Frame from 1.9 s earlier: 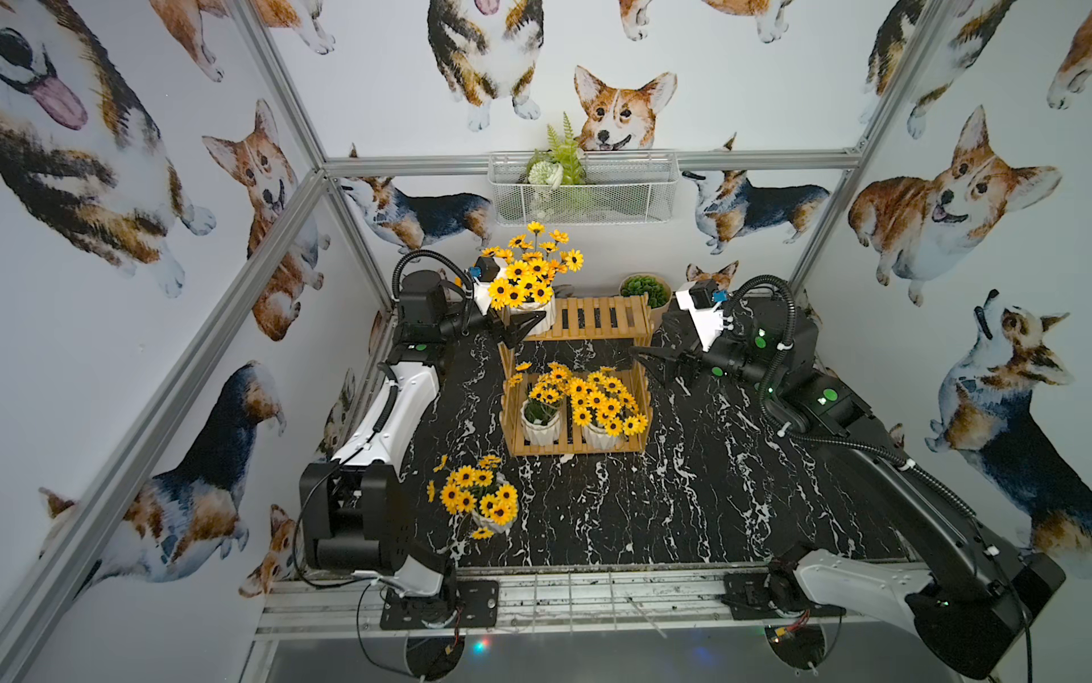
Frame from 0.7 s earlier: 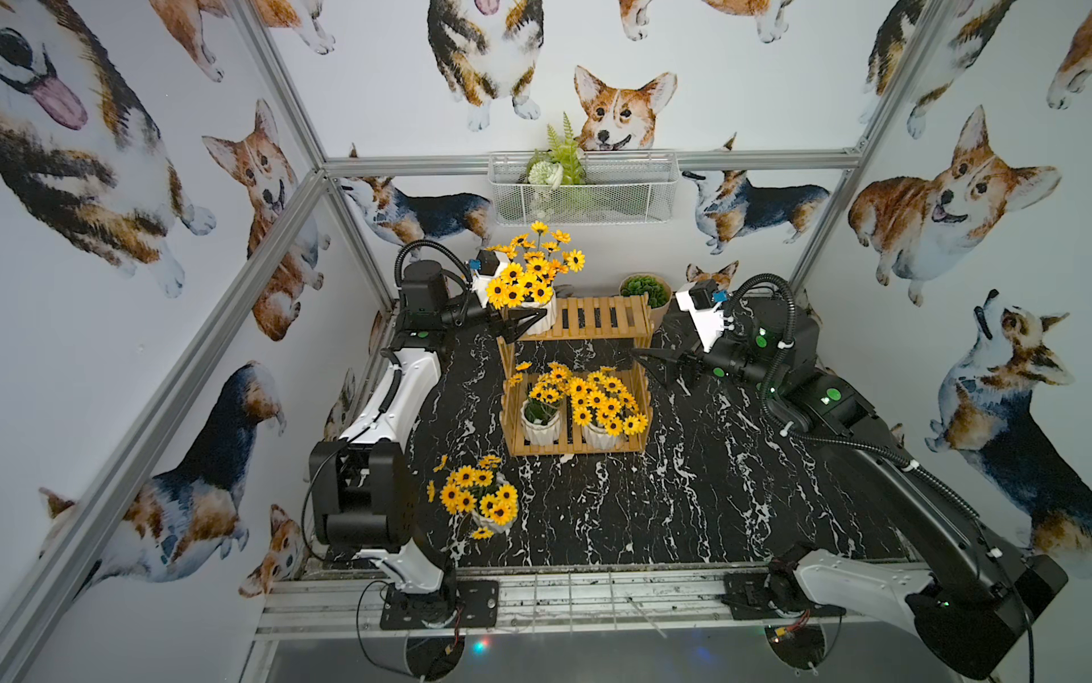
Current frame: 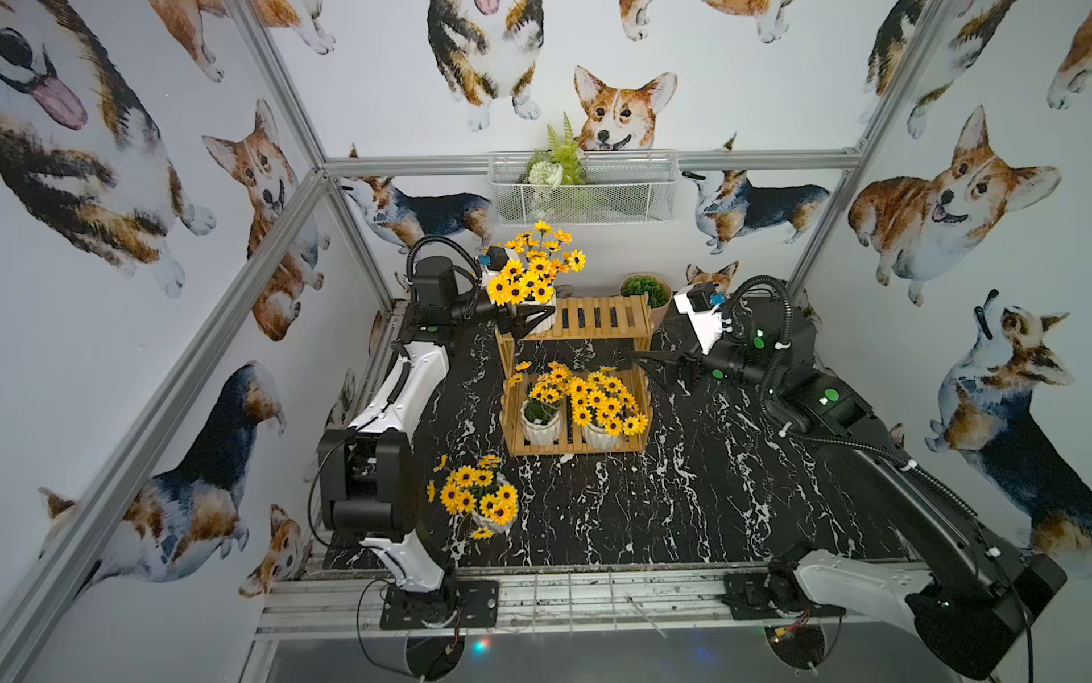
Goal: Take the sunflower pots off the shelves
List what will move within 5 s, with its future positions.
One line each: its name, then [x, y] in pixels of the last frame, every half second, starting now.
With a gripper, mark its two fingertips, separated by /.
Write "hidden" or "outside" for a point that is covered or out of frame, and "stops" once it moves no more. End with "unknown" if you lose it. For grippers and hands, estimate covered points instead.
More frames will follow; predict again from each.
sunflower pot: [534, 283] [534, 282] [534, 282] [534, 280] [532, 275] [541, 294] [561, 336] [590, 388] [605, 419] [616, 440] [640, 452]
left gripper: [555, 309]/[541, 294] [556, 309]/[543, 294] [556, 309]/[543, 295] [556, 307]/[543, 295] [558, 306]/[543, 294] [565, 333]/[546, 318] [582, 379]/[563, 362] [602, 430]/[587, 410] [612, 458]/[602, 436] [620, 476]/[612, 453] [642, 488]/[636, 464]
right gripper: [631, 353]/[660, 377] [630, 353]/[660, 377] [630, 353]/[660, 377] [628, 355]/[659, 379] [636, 355]/[665, 381] [653, 353]/[679, 384] [671, 343]/[688, 379] [682, 339]/[696, 376] [692, 336]/[704, 376] [695, 334]/[709, 380] [696, 333]/[712, 382]

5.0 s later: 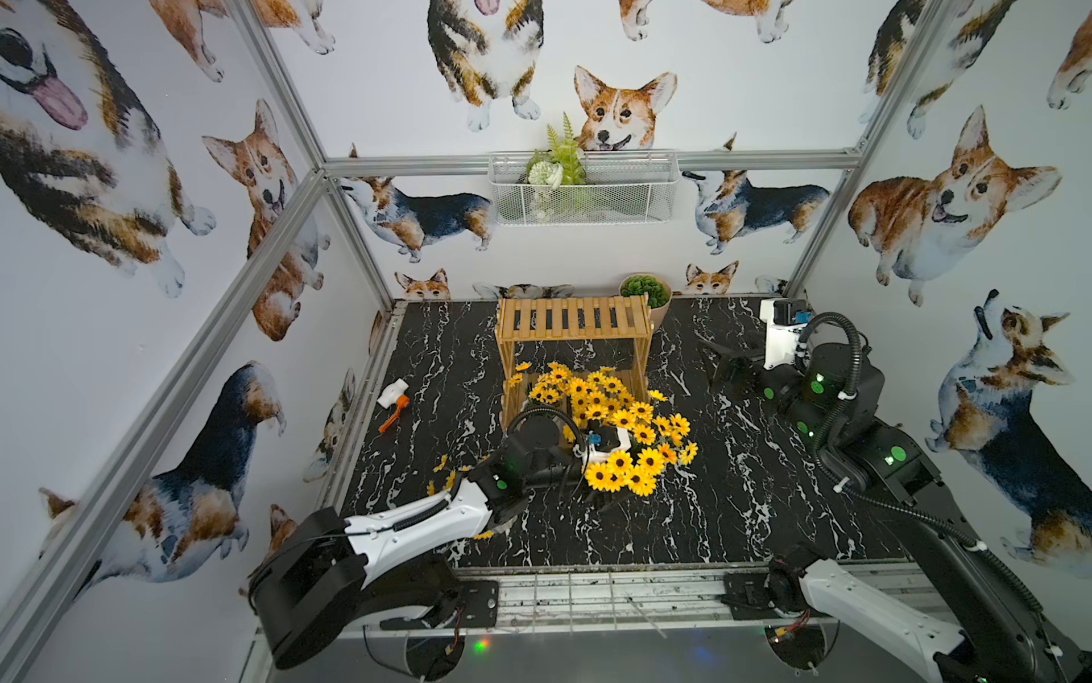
sunflower pot: [640, 452] [676, 461] [700, 468] stops
left gripper: [642, 488]/[636, 464] [674, 502]/[674, 476] [689, 509]/[694, 483] stops
right gripper: [696, 333]/[712, 382] [700, 338]/[718, 389] [706, 348]/[725, 394] [710, 355]/[729, 398] stops

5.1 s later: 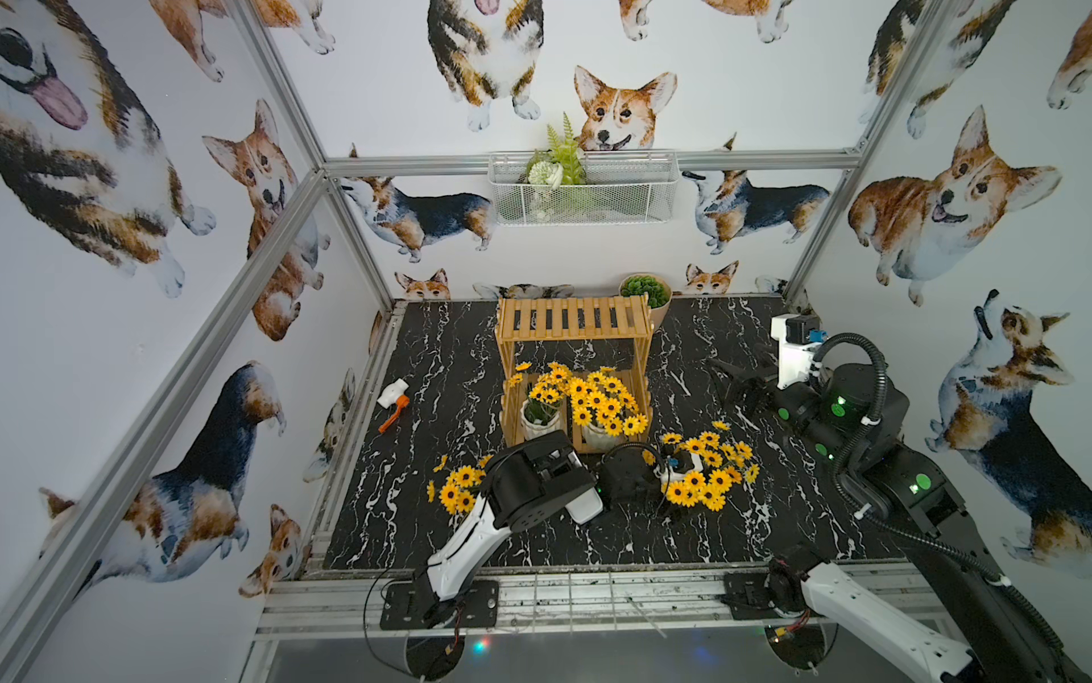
left gripper: [694, 509]/[701, 482] [692, 511]/[699, 480] [688, 515]/[696, 479] [683, 517]/[693, 477] [680, 517]/[690, 476] [674, 517]/[684, 475] [666, 517]/[677, 474] [659, 514]/[671, 472] [652, 504]/[664, 462] [647, 472]/[654, 433] [602, 447]/[614, 401]
right gripper: [706, 359]/[727, 401] [705, 359]/[726, 401] [705, 359]/[725, 401] [705, 359]/[725, 401] [705, 359]/[725, 401] [706, 359]/[727, 401] [706, 359]/[727, 401] [706, 359]/[727, 401] [706, 359]/[726, 402] [699, 363]/[720, 405] [676, 376]/[702, 414]

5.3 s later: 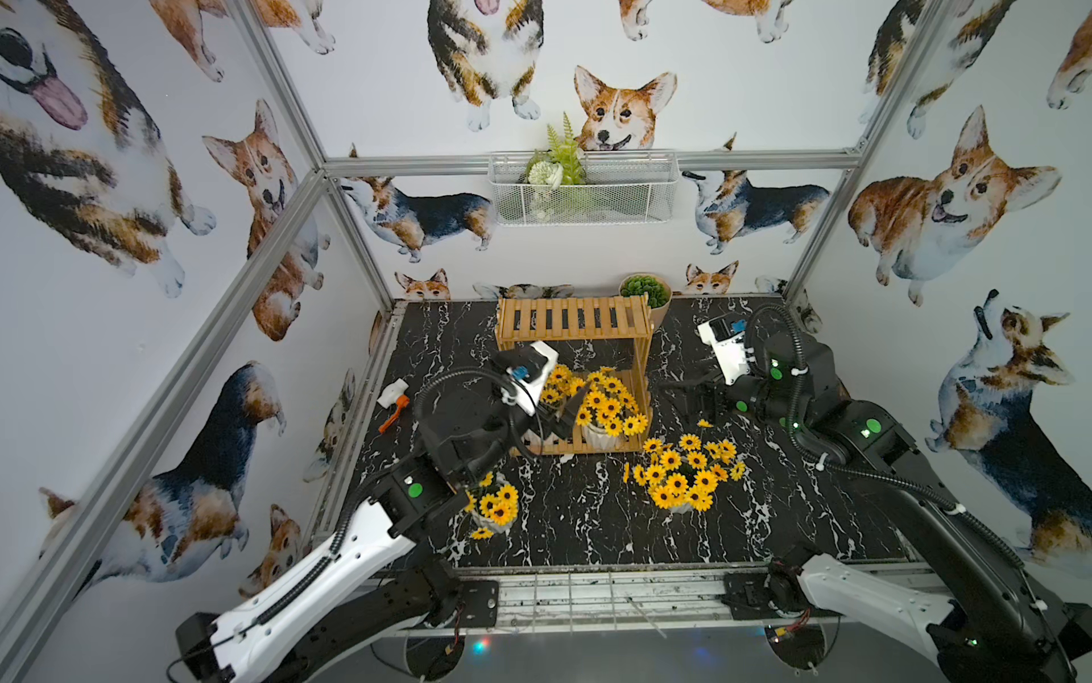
left gripper: [570, 437]/[587, 386] [493, 407]/[499, 373] [471, 403]/[474, 362] stops
right gripper: [662, 384]/[691, 420] [608, 435]/[641, 458] [582, 455]/[616, 476] [574, 459]/[610, 478] [575, 453]/[612, 468] [577, 445]/[617, 454] [578, 438]/[621, 445] [578, 436]/[621, 441] [578, 433]/[621, 437] stops

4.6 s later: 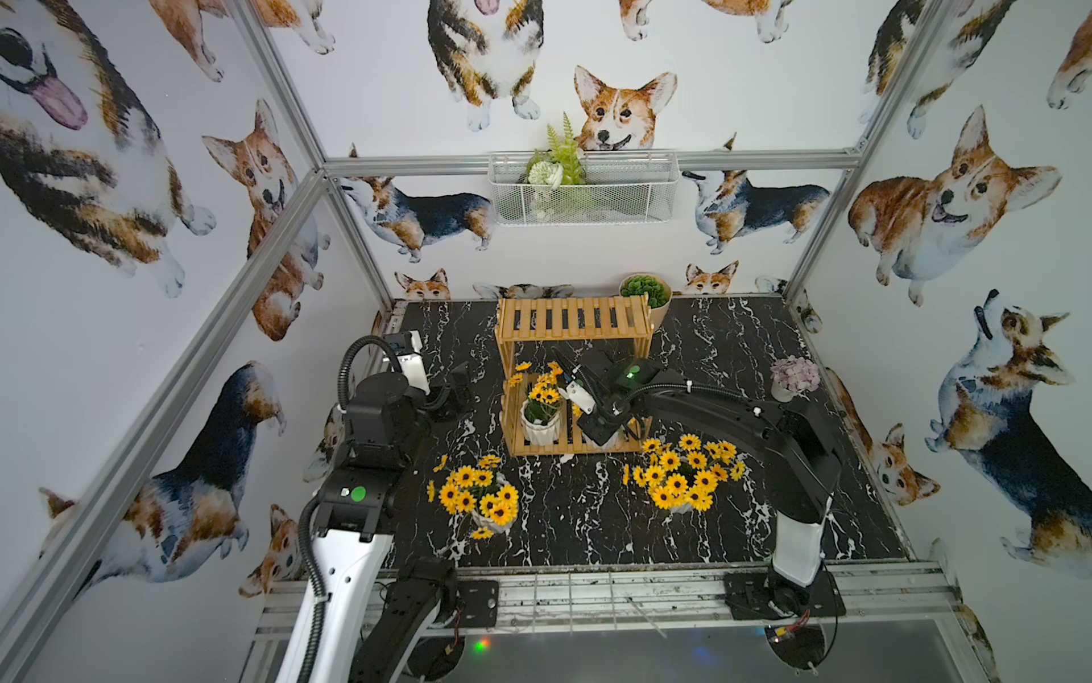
sunflower pot: [606, 410] [606, 410] [606, 410] [607, 415] [609, 429] [612, 449] [615, 468] stops
right gripper: [580, 430]/[621, 434] [582, 430]/[619, 432] [582, 430]/[619, 434] [584, 435]/[619, 439] [585, 449]/[621, 453] [590, 470]/[626, 473] [594, 488]/[630, 491] stops

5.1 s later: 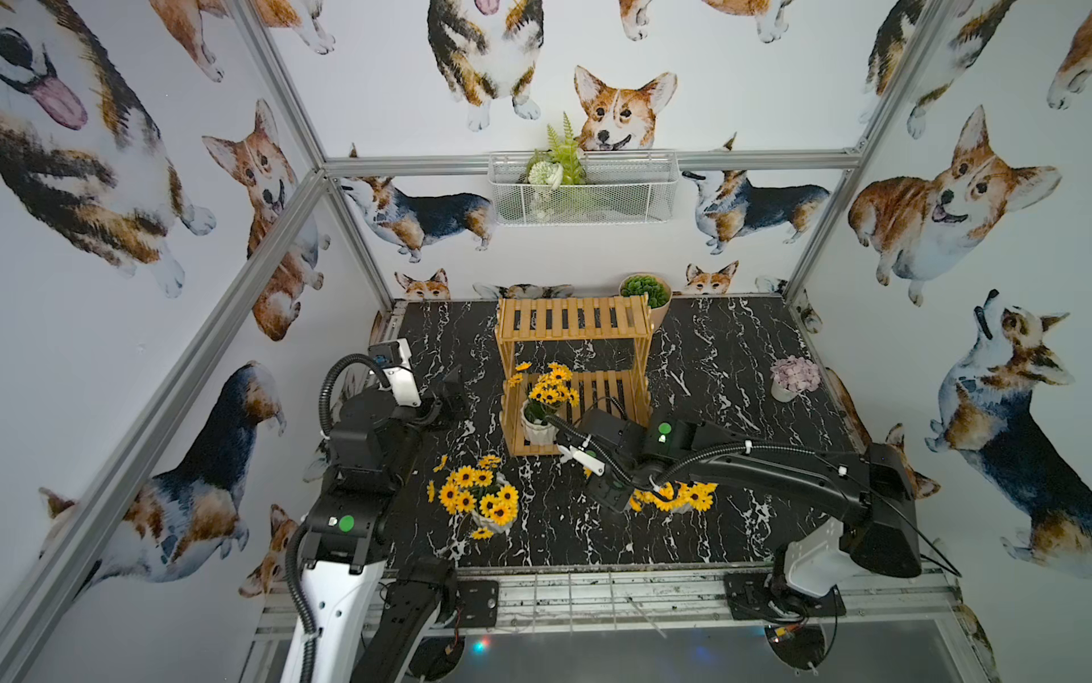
right gripper: [592, 490]/[635, 492] [561, 470]/[601, 476] [537, 448]/[576, 457] [527, 434]/[567, 441] [523, 428]/[564, 434] [521, 426]/[563, 430] [520, 425]/[563, 428] [520, 424]/[561, 426] [521, 426]/[558, 429] [525, 428]/[560, 432] [527, 434]/[563, 437]

